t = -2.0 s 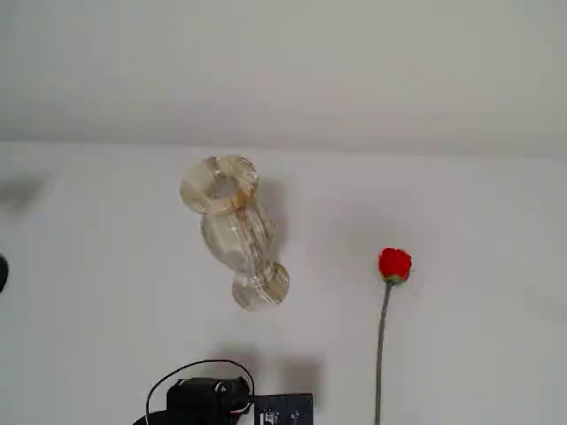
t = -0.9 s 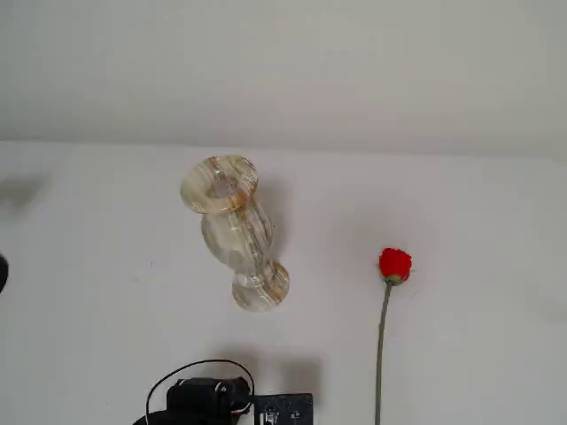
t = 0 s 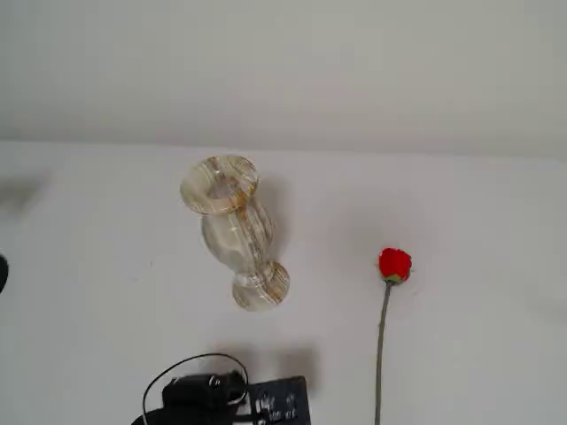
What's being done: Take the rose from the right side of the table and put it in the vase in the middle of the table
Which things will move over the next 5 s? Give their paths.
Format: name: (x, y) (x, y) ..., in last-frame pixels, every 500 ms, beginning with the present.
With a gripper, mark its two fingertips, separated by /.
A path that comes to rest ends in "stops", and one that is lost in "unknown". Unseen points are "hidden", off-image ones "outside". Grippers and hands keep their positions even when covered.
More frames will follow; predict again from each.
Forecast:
red rose: (387, 331) (387, 331) (387, 331) (386, 331) (379, 330) (363, 326) (371, 285) (268, 133) (156, 68) (190, 92) (227, 140)
black robot gripper: (236, 382)/(229, 388) (265, 250)/(268, 309) (388, 230)/(325, 272) (420, 280)/(362, 289) (389, 291)/(368, 291) (359, 289)/(351, 290) (375, 237)/(364, 242) (263, 90)/(256, 99) (142, 26)/(135, 36) (182, 50)/(173, 59) (234, 36)/(195, 80)

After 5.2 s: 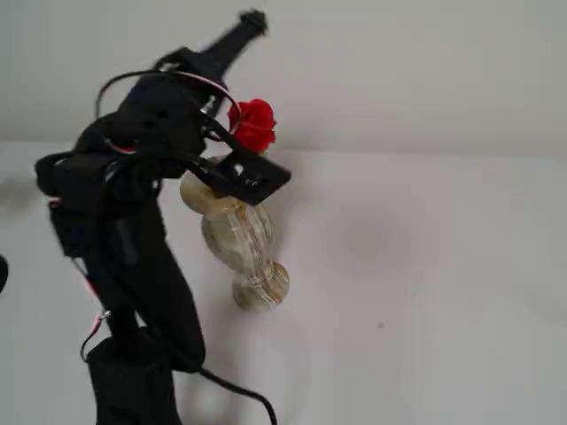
black robot gripper: (258, 19)/(198, 89) outside outside (154, 325)/(166, 343) (207, 357)/(208, 367) (235, 386)/(229, 390) stops

